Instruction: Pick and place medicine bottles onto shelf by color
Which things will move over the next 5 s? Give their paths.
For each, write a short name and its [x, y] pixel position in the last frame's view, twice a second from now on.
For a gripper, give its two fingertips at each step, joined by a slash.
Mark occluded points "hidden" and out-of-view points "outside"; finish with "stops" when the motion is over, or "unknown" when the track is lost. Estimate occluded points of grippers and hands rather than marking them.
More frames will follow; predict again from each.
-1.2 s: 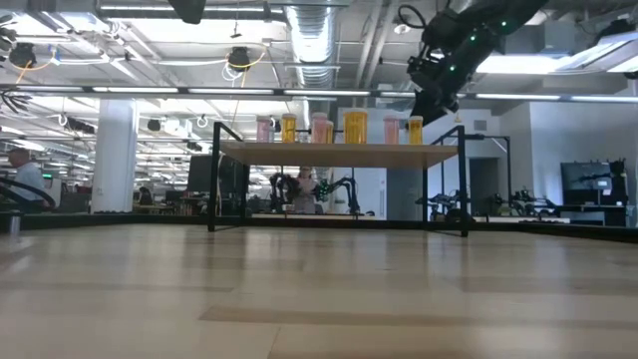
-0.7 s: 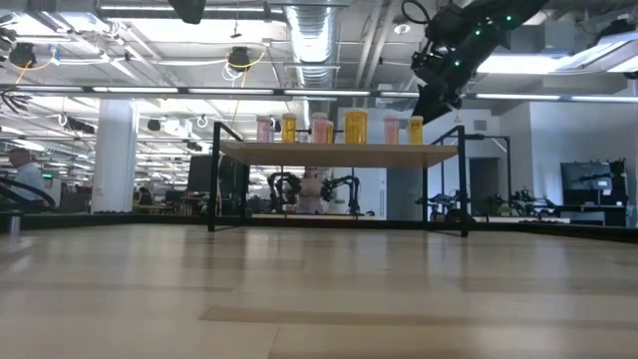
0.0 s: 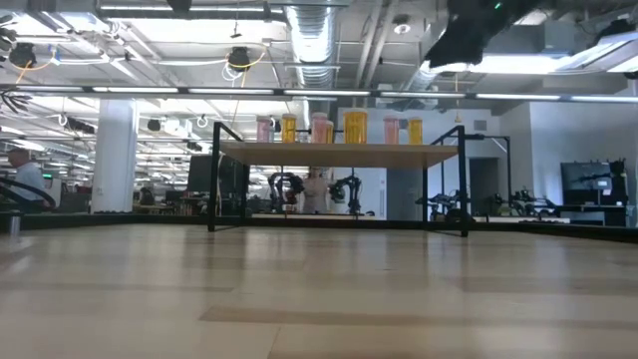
robot's left gripper: outside outside outside [153, 6]/[153, 5] [156, 31]/[156, 31] [155, 44]/[155, 44] [155, 67]/[155, 67] stops
robot's right gripper: [422, 63]/[426, 71] [461, 13]/[458, 21] outside/[478, 8] [477, 40]/[475, 42] [476, 72]/[476, 72] [479, 93]/[479, 94] [479, 119]/[478, 120] [482, 130]/[481, 131] stops

